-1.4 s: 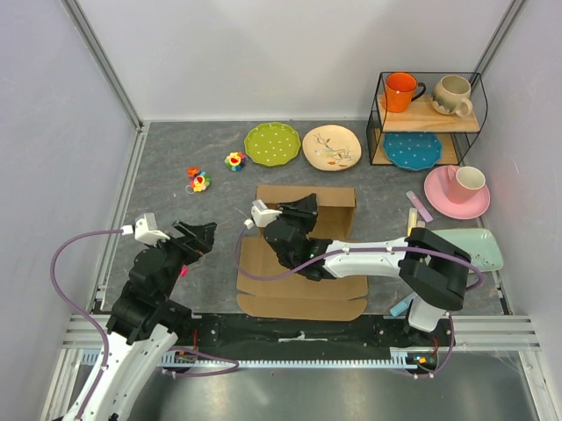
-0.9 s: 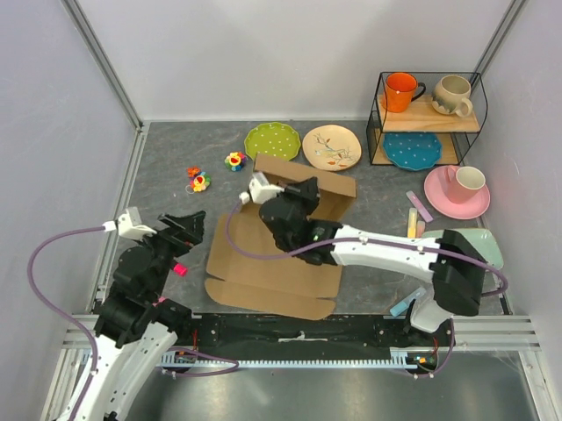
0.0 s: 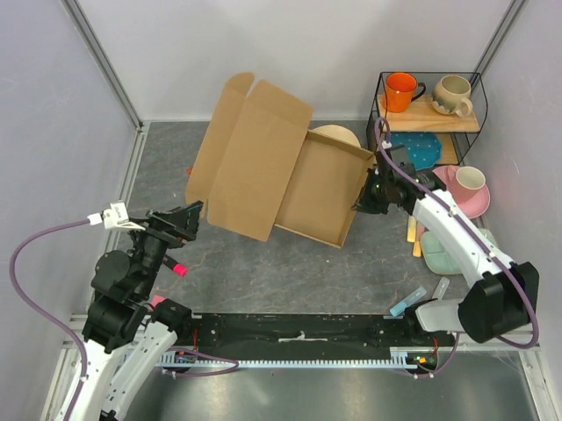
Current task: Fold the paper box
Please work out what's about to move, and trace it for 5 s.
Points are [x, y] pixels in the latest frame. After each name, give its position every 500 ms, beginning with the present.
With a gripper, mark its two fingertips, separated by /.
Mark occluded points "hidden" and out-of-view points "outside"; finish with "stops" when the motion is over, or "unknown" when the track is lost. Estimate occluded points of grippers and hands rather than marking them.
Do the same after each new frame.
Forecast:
brown cardboard box: [277, 168] [280, 175] [284, 183] [288, 191] [287, 182] [292, 184] [298, 194] [306, 198] stops
robot's left gripper: [181, 206]/[200, 200] [192, 211]/[209, 206] [206, 213]/[222, 210] [207, 214]/[223, 210] [207, 214]/[224, 209] [214, 221]/[231, 215] [223, 231]/[239, 225] [229, 234]/[244, 227] stops
robot's right gripper: [354, 208]/[354, 208] [361, 255]/[361, 255] [341, 253]/[341, 253] [322, 224]/[336, 244] [346, 206]/[371, 216] [352, 143]/[376, 152] [356, 201]/[378, 206] [348, 243]/[370, 247] [363, 220]/[387, 229] [404, 216]/[423, 228] [402, 215]/[422, 226]

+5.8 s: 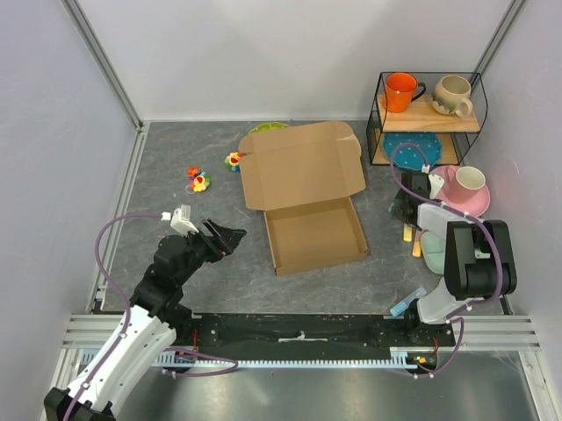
brown cardboard box: [306, 198] [306, 198] [306, 198] [306, 198] [306, 198] [306, 198] [306, 201] [304, 203] [300, 203] [296, 205] [294, 207]
yellow highlighter: [408, 225] [401, 226] [357, 192] [321, 225] [327, 225] [327, 225] [324, 229] [322, 232] [318, 236] [315, 240] [314, 242]
robot's left gripper: [230, 237]/[244, 230] [231, 237]/[245, 231] [227, 234]/[242, 227] [223, 233]/[238, 224] [216, 218]/[234, 208] [214, 209]/[237, 200] [212, 208]/[235, 201] [214, 209]/[237, 202] [208, 198]/[230, 188] [217, 181]/[240, 177] [223, 181]/[242, 179]
robot's right gripper: [397, 212]/[414, 222] [399, 223]/[403, 225] [356, 186]/[361, 187] [316, 220]/[324, 219] [336, 168]/[358, 171] [354, 156]/[375, 162] [344, 158]/[360, 161] [349, 170]/[353, 170] [349, 171]/[349, 171] [348, 177]/[348, 177] [346, 179]/[346, 179]

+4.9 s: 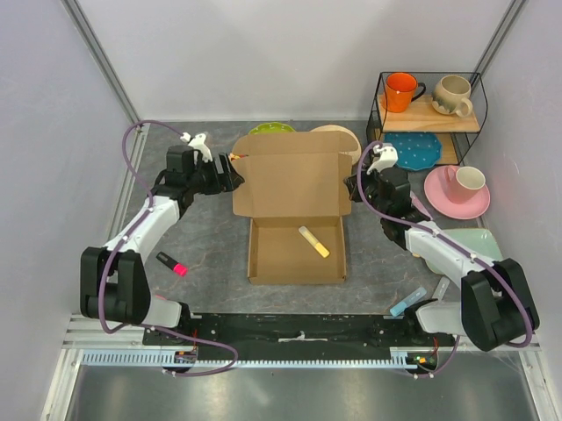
brown cardboard box: [294, 207] [295, 208] [297, 212] [301, 219] [298, 230] [290, 229] [281, 220] [284, 220] [284, 220] [294, 219] [304, 218]
yellow highlighter: [313, 242] [314, 243] [316, 247] [317, 253] [307, 267] [297, 267] [288, 255] [292, 255] [292, 255] [305, 250] [319, 244]
robot's left gripper: [222, 182]/[242, 180] [233, 181]/[243, 180] [244, 183]/[244, 183] [248, 191]/[248, 191] [248, 189]/[248, 189] [243, 187]/[243, 187] [234, 179]/[234, 179] [239, 180]/[239, 180] [239, 180]/[239, 180] [236, 176]/[241, 178] [229, 176]/[243, 180]
robot's right gripper: [346, 179]/[346, 179] [347, 181]/[347, 181] [347, 187]/[347, 187] [346, 180]/[363, 179] [347, 189]/[365, 187] [353, 193]/[380, 192] [345, 203]/[370, 201] [334, 206]/[356, 204] [335, 211]/[344, 210] [345, 203]/[345, 203] [363, 195]/[363, 195]

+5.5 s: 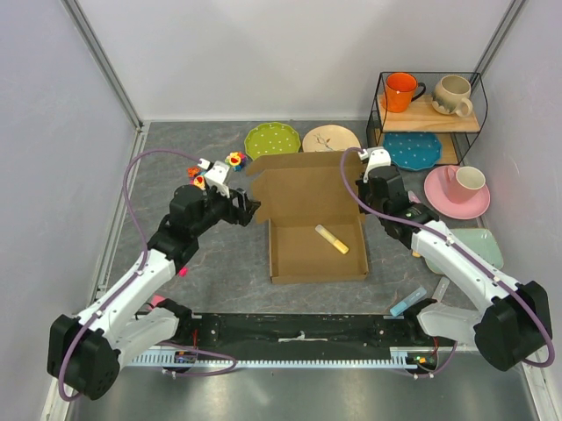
brown cardboard box: [313, 217] [313, 218] [313, 219] [315, 221] [320, 224] [319, 224] [317, 224] [316, 228] [321, 235] [330, 235] [332, 234]
robot's left gripper: [239, 192]/[259, 201] [254, 188]/[270, 197] [256, 199]/[264, 203] [265, 204]/[265, 204] [273, 207]/[273, 207] [274, 206]/[274, 206] [275, 204]/[275, 204] [277, 206]/[277, 206] [277, 215]/[277, 215] [280, 226]/[282, 226] [276, 229]/[277, 230]
robot's right gripper: [363, 194]/[363, 194] [362, 195]/[362, 195] [361, 196]/[361, 196] [362, 197]/[362, 197] [366, 200]/[366, 200] [364, 202]/[364, 202] [365, 203]/[365, 203] [366, 208]/[366, 208] [366, 217]/[366, 217] [358, 244]/[363, 244] [354, 228]/[372, 230]

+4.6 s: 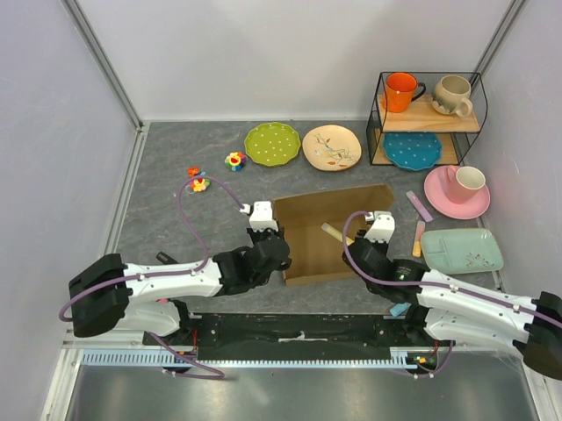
brown cardboard box: [333, 234] [332, 233] [332, 233] [332, 233] [332, 230] [330, 216] [327, 203] stops
robot's left gripper: [280, 228]/[282, 227] [276, 229]/[277, 229] [279, 227]/[280, 227] [278, 224]/[278, 224] [274, 213]/[274, 213] [255, 199]/[255, 199] [248, 197]/[255, 199] [248, 180]/[273, 186] [248, 168]/[271, 168] [262, 179]/[280, 177] [269, 183]/[281, 181]
robot's right gripper: [357, 245]/[364, 245] [360, 220]/[382, 223] [405, 208]/[425, 216] [368, 219]/[403, 219] [373, 213]/[409, 215] [366, 214]/[402, 214] [362, 217]/[397, 215] [356, 217]/[390, 214] [351, 219]/[384, 215] [346, 214]/[379, 210] [342, 212]/[374, 208]

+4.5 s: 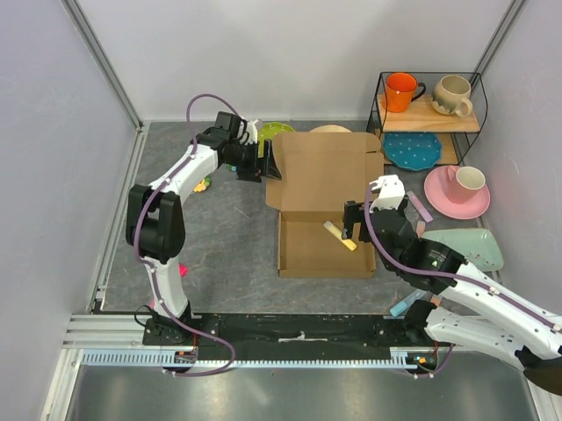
brown cardboard box: [326, 203] [324, 204] [323, 205] [320, 209] [317, 207] [314, 206] [312, 205] [312, 205] [312, 205] [311, 206] [307, 211]
yellow highlighter: [341, 235] [339, 237] [337, 238] [334, 241] [330, 233] [326, 226] [323, 221] [323, 221] [323, 221] [323, 222] [323, 229]
robot's left gripper: [262, 180]/[280, 178] [270, 183]/[282, 182] [278, 184]/[279, 184] [273, 191]/[273, 191] [261, 195]/[261, 195] [255, 187]/[255, 187] [261, 191]/[261, 191] stops
robot's right gripper: [345, 214]/[378, 209] [342, 212]/[374, 207] [342, 211]/[374, 207] [345, 209]/[378, 205] [362, 195]/[398, 191] [356, 206]/[388, 199] [356, 188]/[386, 184] [347, 185]/[374, 180] [349, 179]/[365, 175] [355, 179]/[357, 178] [356, 194]/[356, 194]

